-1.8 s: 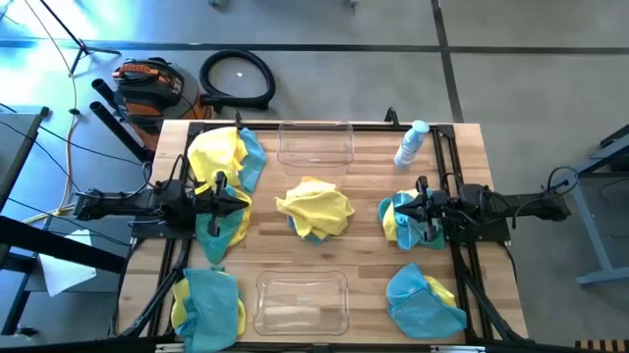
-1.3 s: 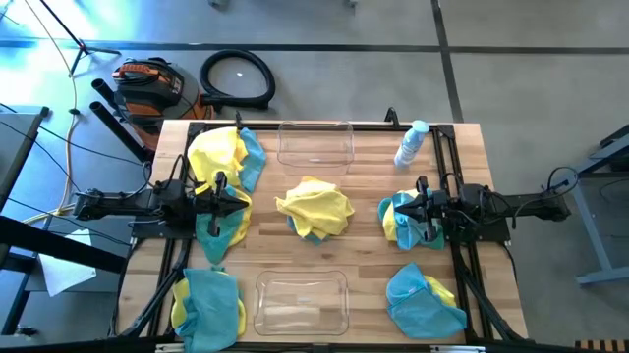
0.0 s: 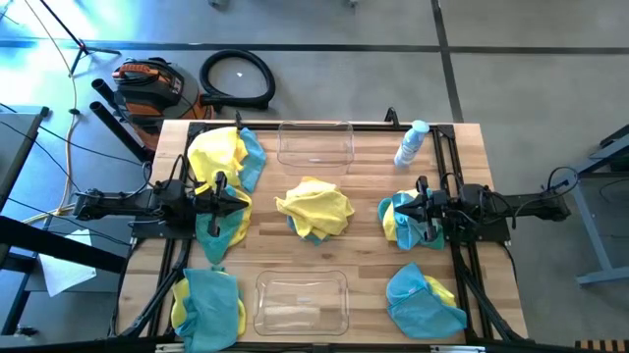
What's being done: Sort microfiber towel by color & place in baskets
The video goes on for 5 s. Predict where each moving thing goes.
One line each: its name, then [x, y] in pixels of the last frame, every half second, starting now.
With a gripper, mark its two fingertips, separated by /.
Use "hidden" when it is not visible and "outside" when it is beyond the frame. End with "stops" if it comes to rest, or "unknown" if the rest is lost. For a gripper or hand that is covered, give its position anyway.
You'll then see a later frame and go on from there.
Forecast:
robot's right gripper: [395, 210]/[395, 210] [395, 210]/[395, 210] [395, 208]/[395, 208] [395, 207]/[395, 207] [399, 192]/[399, 192] [405, 175]/[405, 175] [421, 194]/[421, 194] [416, 211]/[421, 210] [413, 210]/[423, 207] [410, 217]/[420, 211] [411, 224]/[420, 219]

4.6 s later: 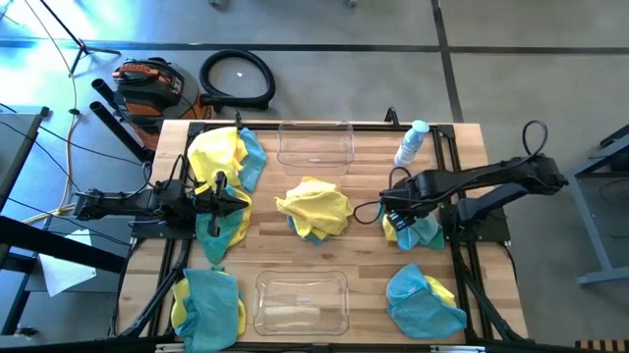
blue microfiber towel: [414, 222] [410, 213] [406, 205] [373, 181] [333, 153] [311, 141] [315, 152] stops
robot's right gripper: [408, 217]/[418, 211] [411, 223]/[419, 220] [410, 191]/[410, 191] [368, 125]/[368, 125] [321, 111]/[321, 111] [310, 133]/[310, 133] [312, 153]/[312, 153] [311, 151]/[311, 151] [310, 152]/[313, 152] [309, 161]/[315, 160] [305, 148]/[312, 148]

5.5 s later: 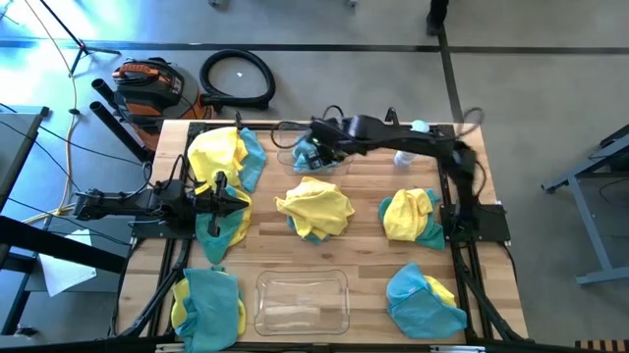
yellow microfiber towel: [316, 208] [316, 208] [316, 208] [316, 208] [316, 208] [316, 208] [316, 208] [297, 212] [306, 246] [316, 280] [318, 301]
robot's left gripper: [249, 205]/[249, 205] [248, 205]/[248, 205] [247, 192]/[247, 192] [278, 182]/[278, 182] [315, 190]/[318, 195] [312, 197]/[316, 205] [308, 204]/[308, 204] [299, 205]/[299, 205] [289, 261]/[289, 261] [309, 296]/[309, 296] [301, 307]/[301, 307]
robot's right gripper: [325, 157]/[331, 155] [345, 175]/[348, 173] [369, 199]/[371, 197] [383, 201]/[384, 200] [395, 201]/[395, 200] [398, 203]/[399, 202] [398, 194]/[399, 193] [398, 193]/[399, 192] [398, 198]/[399, 197] [399, 206]/[399, 204] [400, 207]/[401, 206]

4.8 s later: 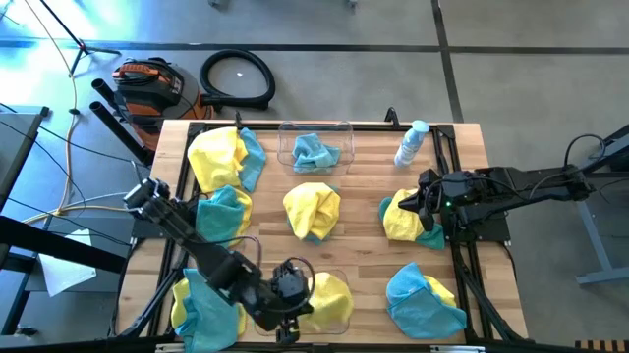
yellow microfiber towel: [321, 300] [312, 303] [304, 306] stops
robot's left gripper: [311, 312]/[311, 312] [308, 298]/[308, 298] [309, 303]/[311, 304] [316, 302]/[321, 307] [311, 281]/[316, 286] [296, 238]/[300, 245] [258, 202]/[262, 208] [232, 197]/[235, 202] [236, 202]/[237, 208] stops
robot's right gripper: [399, 206]/[399, 205] [401, 207]/[401, 206] [402, 208]/[403, 207] [403, 208]/[403, 207] [403, 208]/[403, 207] [401, 208]/[402, 207] [388, 197]/[389, 196] [376, 194]/[376, 194] [395, 205]/[395, 205] [394, 205]/[394, 205] [401, 206]/[403, 206]

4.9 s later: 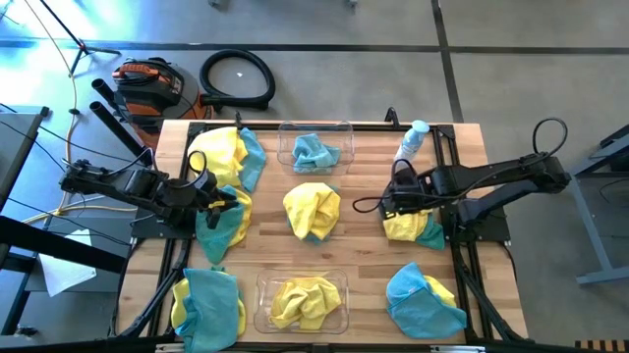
yellow microfiber towel: [406, 216] [406, 216] [407, 217] [401, 198] [355, 240] [309, 281] [299, 294] [298, 299] [299, 304] stops
robot's left gripper: [237, 199]/[239, 204] [237, 199]/[239, 203] [237, 195]/[239, 199] [237, 195]/[239, 199] [237, 199]/[238, 203] [236, 203]/[237, 208] [235, 205]/[237, 210] [235, 205]/[237, 210] [235, 208]/[237, 213] [242, 222]/[243, 226] [253, 230]/[255, 234]
robot's right gripper: [398, 205]/[398, 205] [404, 218]/[414, 216] [408, 221]/[410, 221] [407, 202]/[407, 202] [360, 232]/[360, 231] [315, 291]/[315, 291] [312, 303]/[312, 303] [307, 302]/[307, 301] [306, 295]/[311, 287] [334, 267]/[340, 260] [362, 254]/[368, 247]

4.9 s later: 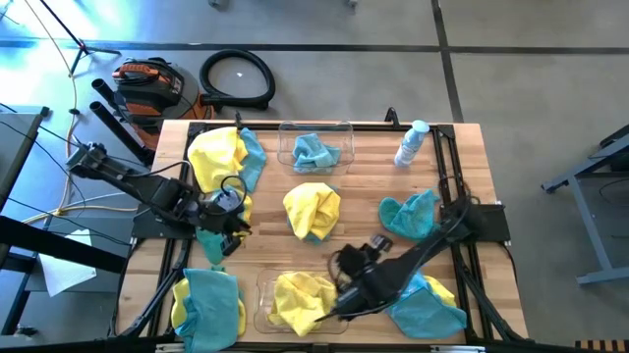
blue microfiber towel: [209, 310] [209, 310] [209, 310] [209, 310] [209, 312] [228, 275] [253, 224] [293, 164] [325, 134] [326, 139] [324, 146]
robot's left gripper: [251, 229]/[252, 233] [242, 236]/[245, 240] [213, 262]/[215, 267] [209, 277]/[209, 282] [213, 282]/[213, 282] [225, 254]/[225, 254] [248, 194]/[248, 194] [280, 130]/[280, 130] [315, 98]/[315, 98] [322, 112]/[322, 112] [329, 137]/[329, 137]
robot's right gripper: [354, 257]/[360, 250] [380, 245]/[385, 239] [389, 242]/[393, 236] stops

